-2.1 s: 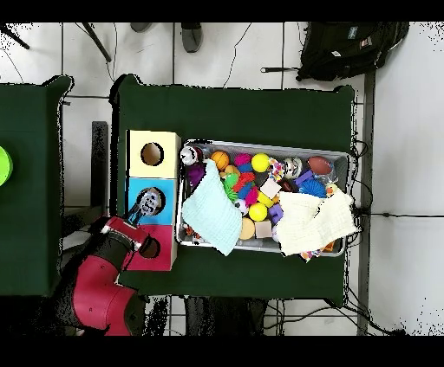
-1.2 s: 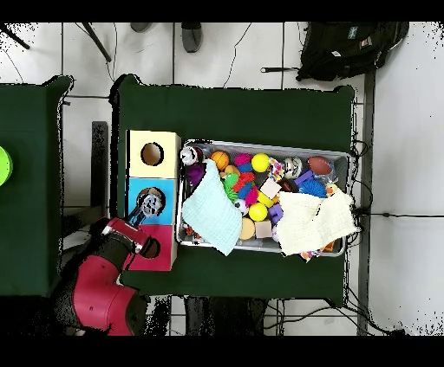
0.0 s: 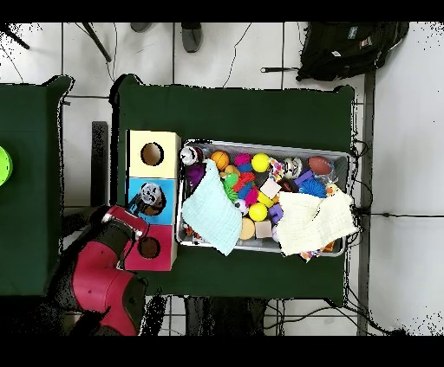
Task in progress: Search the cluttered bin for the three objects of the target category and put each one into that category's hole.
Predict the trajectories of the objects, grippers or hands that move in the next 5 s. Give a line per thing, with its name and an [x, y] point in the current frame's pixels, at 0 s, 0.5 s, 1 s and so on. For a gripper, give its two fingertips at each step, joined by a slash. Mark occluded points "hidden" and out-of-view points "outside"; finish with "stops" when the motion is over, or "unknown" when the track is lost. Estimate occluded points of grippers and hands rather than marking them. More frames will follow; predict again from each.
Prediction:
clear plastic bottle: [151, 195] [165, 183] [182, 180] [193, 174] stops
robot gripper: [141, 189]/[151, 197] [144, 182]/[162, 194] [146, 180]/[165, 192] [146, 179]/[164, 192] [153, 177]/[172, 189] [176, 170]/[195, 182] [180, 171]/[199, 183] [181, 169]/[200, 181] [184, 166]/[203, 179] [191, 165]/[209, 177] [196, 167]/[214, 179]

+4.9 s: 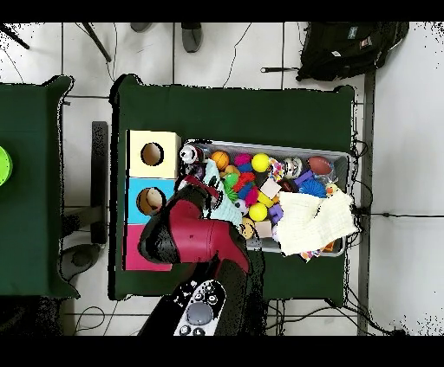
robot gripper: [197, 167]/[215, 179] [193, 166]/[212, 178] [190, 166]/[210, 177] [189, 164]/[209, 176] [186, 162]/[206, 173] [183, 160]/[203, 171] [185, 158]/[204, 169] stops

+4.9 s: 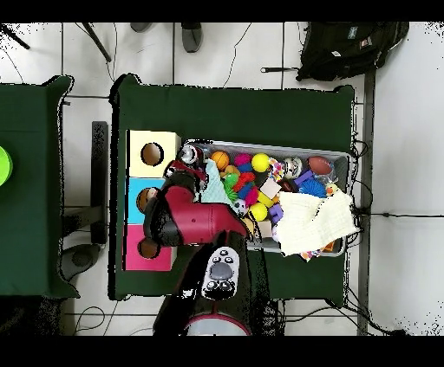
robot gripper: [187, 157]/[205, 168] [187, 159]/[206, 170] [186, 164]/[205, 174] [184, 166]/[204, 175] [184, 167]/[203, 176] [187, 168]/[206, 178] [187, 168]/[207, 177] [180, 169]/[199, 179] [172, 171]/[191, 181] [177, 169]/[196, 180] [188, 170]/[205, 182]

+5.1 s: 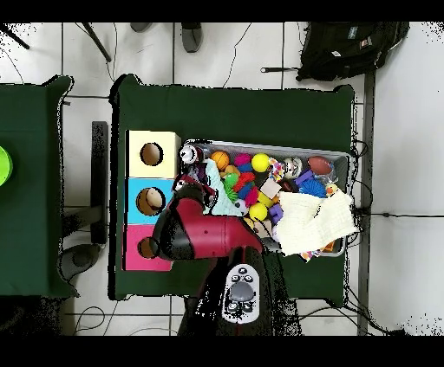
clear plastic bottle: [190, 175] [189, 175] [189, 177] [189, 179] [189, 179] [189, 180] [189, 180] [189, 183] [189, 185] stops
robot gripper: [190, 170]/[207, 182] [196, 172]/[212, 185] [194, 175]/[210, 188] [190, 177]/[206, 190] [186, 177]/[203, 190] [185, 178]/[201, 190] [185, 179]/[202, 190] [186, 180]/[204, 190] [186, 180]/[204, 190] [184, 183]/[202, 193] [182, 184]/[200, 194]

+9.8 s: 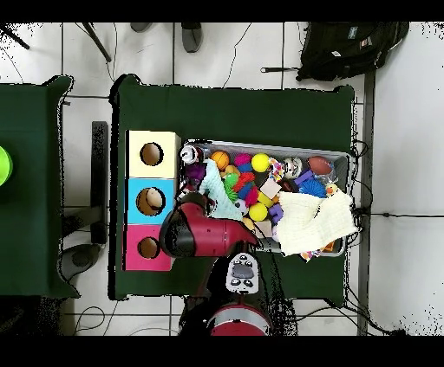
robot gripper: [187, 184]/[205, 192] [183, 181]/[198, 190] [181, 179]/[196, 189] [184, 176]/[199, 188] [194, 174]/[208, 186] [205, 171]/[219, 184] [204, 176]/[219, 190] [196, 185]/[211, 198] [197, 186]/[212, 199] [201, 188]/[215, 201] [203, 188]/[218, 202]

